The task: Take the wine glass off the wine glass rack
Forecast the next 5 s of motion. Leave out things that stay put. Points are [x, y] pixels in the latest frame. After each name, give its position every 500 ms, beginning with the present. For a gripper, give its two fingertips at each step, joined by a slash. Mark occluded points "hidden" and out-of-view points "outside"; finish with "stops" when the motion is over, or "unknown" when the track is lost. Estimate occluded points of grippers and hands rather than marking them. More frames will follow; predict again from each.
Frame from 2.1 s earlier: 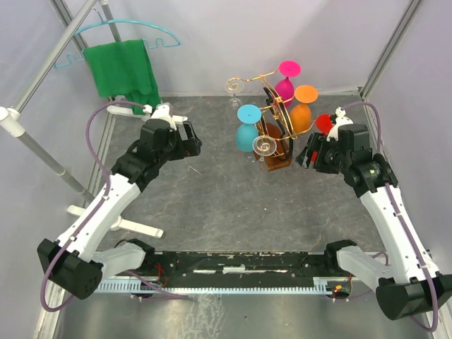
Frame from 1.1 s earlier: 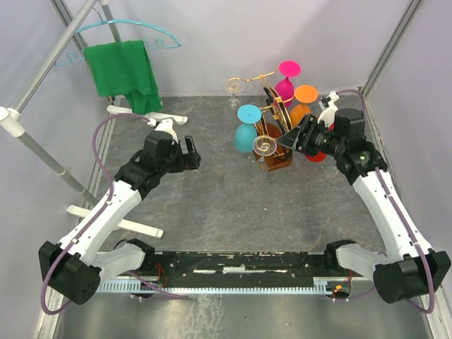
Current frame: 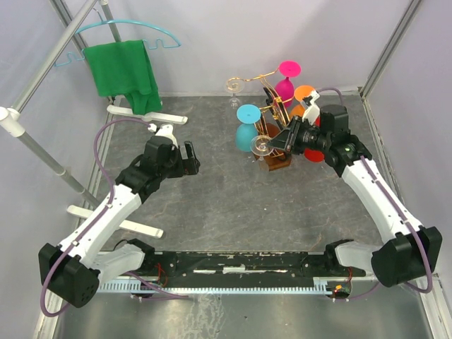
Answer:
clear champagne flute: [263, 152] [260, 150] [260, 146] [273, 155] [283, 171] [289, 156] [263, 140] [218, 127] [206, 131] [196, 134] [194, 132]
robot's left gripper: [175, 166]/[198, 164] [174, 166]/[197, 164] [174, 167]/[197, 164] [173, 167]/[196, 164] [178, 164]/[200, 159] [189, 163]/[210, 157] [173, 115]/[188, 101] [190, 112]/[198, 95] [191, 119]/[198, 103] [195, 125]/[202, 110] [192, 126]/[200, 112]
robot's right gripper: [267, 144]/[268, 145] [262, 140]/[262, 140] [263, 134]/[263, 134] [277, 143]/[277, 143] [289, 180]/[289, 180] [306, 193]/[306, 193] [262, 135]/[262, 135] [228, 161]/[228, 161] [220, 163]/[220, 163] [208, 168]/[208, 168] [206, 163]/[206, 163]

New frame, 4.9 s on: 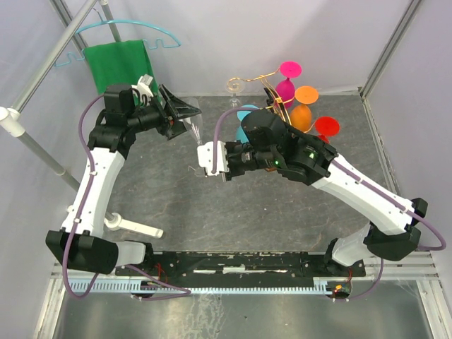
clear champagne flute: [194, 132] [193, 132] [189, 132] [184, 131] [164, 133] [143, 126] [138, 128] [141, 133] [143, 136] stops
robot's left gripper: [192, 126]/[200, 112] [191, 125]/[199, 113] [193, 126]/[199, 116] [180, 121]/[189, 115] [149, 127]/[162, 121] [132, 122]/[146, 116] [128, 118]/[142, 111] [130, 128]/[143, 121] [131, 135]/[149, 124] [135, 134]/[155, 123] [132, 143]/[153, 128]
robot's right gripper: [206, 164]/[206, 164] [202, 165]/[202, 165] [201, 165]/[201, 165] [210, 167]/[212, 143] [229, 165]/[237, 138] [236, 166]/[245, 141] [239, 164]/[248, 140] [237, 163]/[247, 140] [238, 162]/[248, 139] [241, 160]/[253, 136] [257, 127]/[273, 116]

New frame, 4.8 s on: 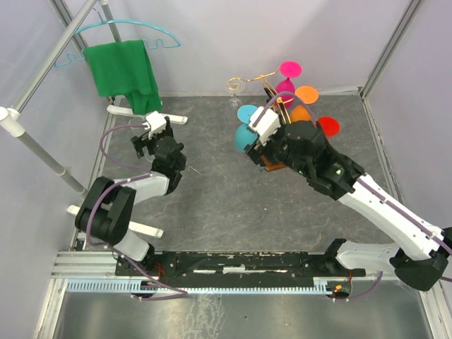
blue wine glass: [247, 130] [247, 130] [247, 130] [248, 129] [249, 128] [249, 121] [258, 120] [263, 120] [252, 139] [235, 152] [227, 147]
robot's left gripper: [132, 138]/[153, 125] [132, 144]/[155, 129] [137, 145]/[162, 132] [141, 145]/[165, 133] [141, 144]/[165, 133] [141, 144]/[166, 133] [141, 144]/[165, 133] [145, 139]/[169, 128] [160, 122]/[185, 113] [176, 107]/[199, 99] [192, 120]/[213, 112]
robot's right gripper: [248, 149]/[264, 129] [255, 120]/[268, 117] [254, 118]/[264, 120] [254, 113]/[261, 116] [252, 112]/[252, 112] [250, 106]/[250, 106] [256, 103]/[256, 103] [266, 110]/[266, 110] [264, 124]/[264, 124] [241, 180]/[241, 180] [230, 179]/[230, 179]

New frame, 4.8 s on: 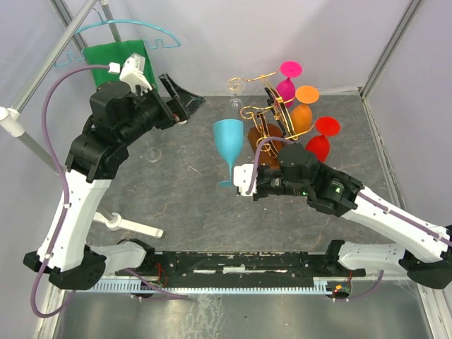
blue wine glass: [229, 148] [223, 145] [218, 144] [204, 143] [171, 152] [144, 161] [133, 161] [128, 163] [130, 164] [133, 165] [136, 165]
robot's left gripper: [182, 108]/[204, 100] [205, 138]/[224, 130] [215, 144]/[232, 136] [209, 140]/[226, 133] [152, 146]/[174, 141] [125, 151]/[148, 142] [122, 162]/[141, 148] [117, 167]/[133, 152] [120, 168]/[135, 154] [121, 162]/[138, 146] [126, 163]/[144, 146]
robot's right gripper: [231, 181]/[231, 181] [226, 180]/[226, 180] [221, 180]/[221, 180] [220, 181]/[220, 175] [234, 176]/[238, 154] [236, 177]/[242, 154] [239, 178]/[247, 154] [248, 178]/[258, 155] [250, 176]/[261, 154] [252, 175]/[263, 153] [254, 167]/[269, 147]

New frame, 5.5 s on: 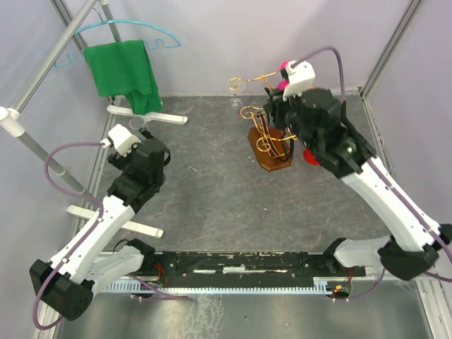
clear wine glass: [235, 97] [235, 97] [235, 97] [235, 97] [235, 97] [236, 96] [239, 95] [235, 91] [240, 90] [254, 92] [255, 95]
robot's left gripper: [128, 156]/[148, 138] [165, 144]/[187, 133] [168, 147]/[190, 138] [168, 150]/[189, 141] [167, 150]/[189, 141] [168, 152]/[189, 143] [168, 153]/[190, 145] [168, 155]/[190, 146] stops
robot's right gripper: [264, 105]/[275, 102] [240, 95]/[246, 96] [239, 90]/[244, 93] [240, 89]/[246, 92] [240, 89]/[246, 92] [241, 84]/[241, 84] [238, 83]/[238, 83] [235, 78]/[235, 78] [240, 77]/[240, 77] [255, 80]/[255, 80] [255, 82]/[255, 82]

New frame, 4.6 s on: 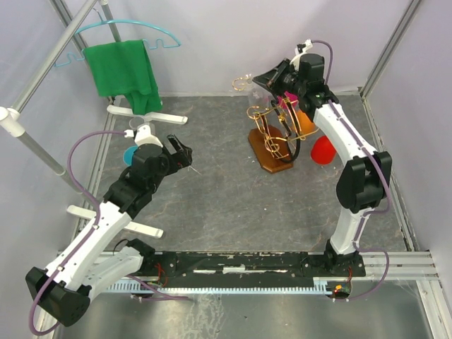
clear wine glass: [256, 93] [254, 96] [246, 100] [232, 108] [223, 135] [215, 159] [204, 162] [196, 165] [191, 162] [186, 157] [183, 152]
robot's left gripper: [167, 158]/[189, 150] [166, 158]/[188, 149] [168, 157]/[189, 147] [167, 148]/[189, 138] [152, 129]/[169, 115] [177, 143]/[189, 130] [190, 160]/[196, 145] [197, 162]/[202, 147] [197, 162]/[202, 148] [166, 142]/[179, 133] [176, 138]/[194, 135]
robot's right gripper: [256, 80]/[256, 80] [255, 83]/[255, 83] [249, 88]/[249, 88] [241, 98]/[241, 98] [218, 141]/[218, 141] [225, 184]/[225, 184] [214, 188]/[214, 188] [208, 193]/[208, 193] [208, 191]/[208, 190] [222, 184]/[224, 160] [227, 184]/[233, 160]

